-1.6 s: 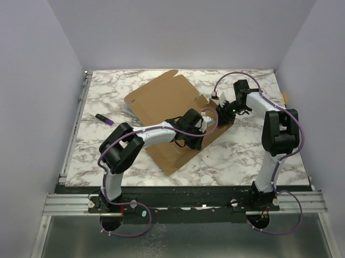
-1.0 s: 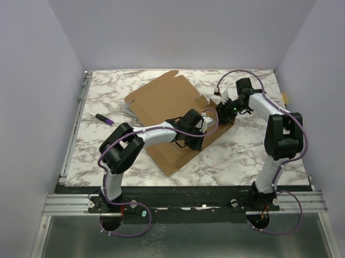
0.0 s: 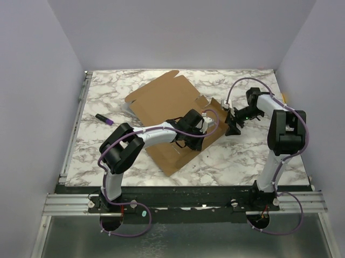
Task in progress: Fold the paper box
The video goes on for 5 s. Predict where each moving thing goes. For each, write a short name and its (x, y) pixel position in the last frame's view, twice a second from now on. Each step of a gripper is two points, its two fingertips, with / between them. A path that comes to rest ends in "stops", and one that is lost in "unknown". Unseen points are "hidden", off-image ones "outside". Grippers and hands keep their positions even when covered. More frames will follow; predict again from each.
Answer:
robot's right gripper: (225, 135)/(225, 123) (223, 136)/(222, 130) (222, 135)/(222, 133) (224, 136)/(223, 130) (226, 135)/(225, 132) (226, 125)/(228, 112) (224, 126)/(226, 117) (228, 117)/(233, 111) (229, 119)/(234, 116) (233, 117)/(233, 117) (227, 118)/(227, 118)

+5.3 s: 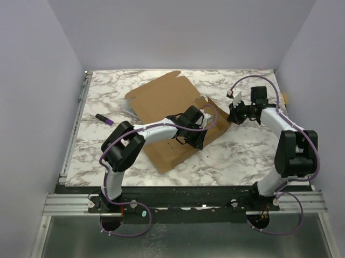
brown cardboard box: (174, 120) (172, 120) (171, 121) (170, 121) (169, 121) stops
robot's right gripper: (228, 119)/(228, 119) (226, 121)/(226, 120) (221, 124)/(223, 122) (217, 126)/(220, 122) (217, 128)/(225, 120) (224, 119)/(234, 114) (226, 123)/(228, 122) (226, 115)/(226, 115) (217, 120)/(219, 118) (215, 122)/(218, 118) (226, 119)/(234, 115)

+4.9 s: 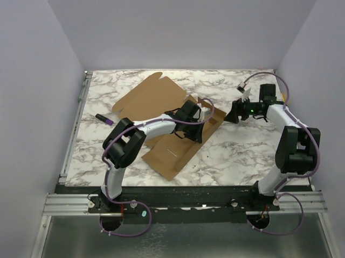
robot's left gripper: (201, 142)/(201, 142) (201, 142)/(201, 143) (202, 141)/(202, 141) (202, 142)/(203, 142) (204, 142)/(204, 142) (205, 141)/(205, 141) (205, 142)/(206, 142) (205, 142)/(205, 142) (206, 141)/(206, 141) (205, 141)/(207, 142) (201, 132)/(207, 135)
robot's right gripper: (224, 119)/(231, 115) (226, 123)/(232, 123) (223, 124)/(229, 129) (223, 118)/(227, 126) (223, 116)/(224, 125) (219, 115)/(222, 121) (215, 117)/(222, 119) stops

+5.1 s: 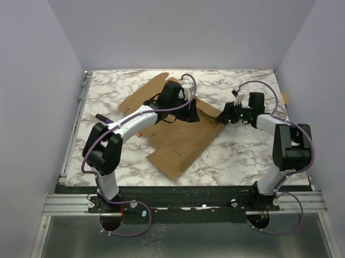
robot's left gripper: (193, 118)/(199, 120) (166, 88)/(178, 91) (120, 87)/(132, 86) (131, 90)/(140, 88) (139, 88)/(146, 86) (139, 89)/(146, 87) (130, 89)/(139, 86) (120, 103)/(127, 98) (123, 97)/(127, 93) (129, 96)/(130, 94) (135, 90)/(135, 90)

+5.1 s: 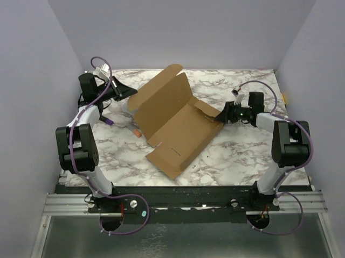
brown cardboard box: (174, 121) (173, 121) (173, 122) (173, 124) (173, 124) (174, 125) (174, 125) (174, 127) (177, 130) stops
robot's left gripper: (136, 90)/(136, 90) (140, 88)/(140, 88) (143, 91)/(143, 91) (144, 94)/(144, 94) (145, 94)/(145, 94) (146, 97)/(146, 97) (148, 102)/(148, 102) (148, 105)/(148, 105) (146, 107)/(146, 107) (145, 108)/(145, 108) (146, 102)/(146, 102)

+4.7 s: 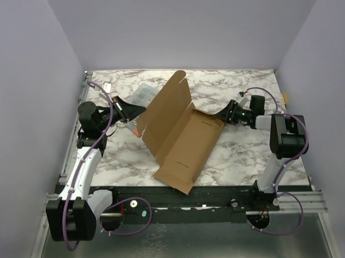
brown cardboard box: (178, 132) (177, 130) (177, 126) (177, 125) (175, 124) (173, 122) (172, 122) (172, 122) (176, 120) (179, 116) (181, 114)
robot's left gripper: (145, 107)/(145, 107) (149, 101)/(149, 101) (154, 95)/(154, 95) (157, 95)/(157, 95) (156, 95)/(156, 95) (154, 95)/(156, 96) (125, 118)/(136, 112) (131, 122)/(138, 115) (144, 115)/(144, 115) (150, 112)/(150, 112) (151, 116)/(151, 116)
robot's right gripper: (215, 116)/(220, 119) (215, 118)/(222, 120) (218, 107)/(227, 105) (204, 110)/(212, 104) (208, 107)/(213, 104) (207, 98)/(216, 94) (205, 100)/(213, 96) (204, 100)/(212, 96) (203, 100)/(211, 96) (211, 90)/(218, 87) (207, 97)/(213, 93)

